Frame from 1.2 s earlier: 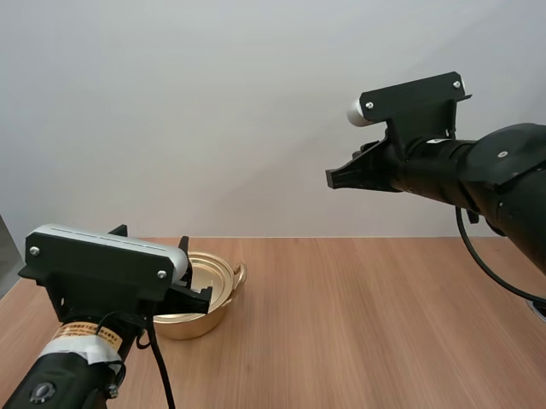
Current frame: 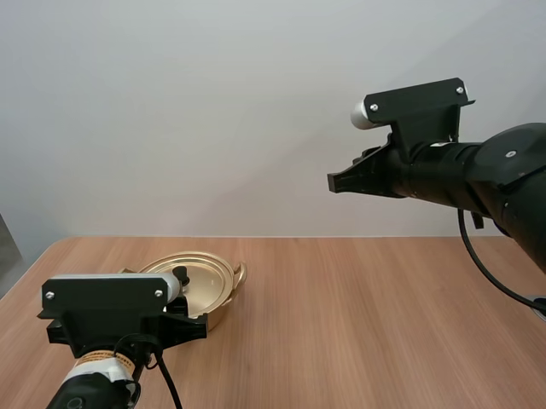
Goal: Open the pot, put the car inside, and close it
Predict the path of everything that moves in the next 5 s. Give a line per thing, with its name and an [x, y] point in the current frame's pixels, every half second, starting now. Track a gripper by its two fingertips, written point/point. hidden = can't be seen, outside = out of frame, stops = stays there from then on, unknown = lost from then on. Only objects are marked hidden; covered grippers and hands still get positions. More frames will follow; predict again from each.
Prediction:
robot's left gripper: [128, 292]/[182, 291] [128, 290]/[182, 290] [128, 290]/[182, 290] [128, 290]/[182, 290] [151, 290]/[160, 290] stops
robot's right gripper: [356, 166]/[370, 163] [352, 170]/[366, 168] [372, 203]/[388, 198] [368, 262]/[410, 250] [373, 272]/[415, 264] [401, 303]/[401, 303] stops

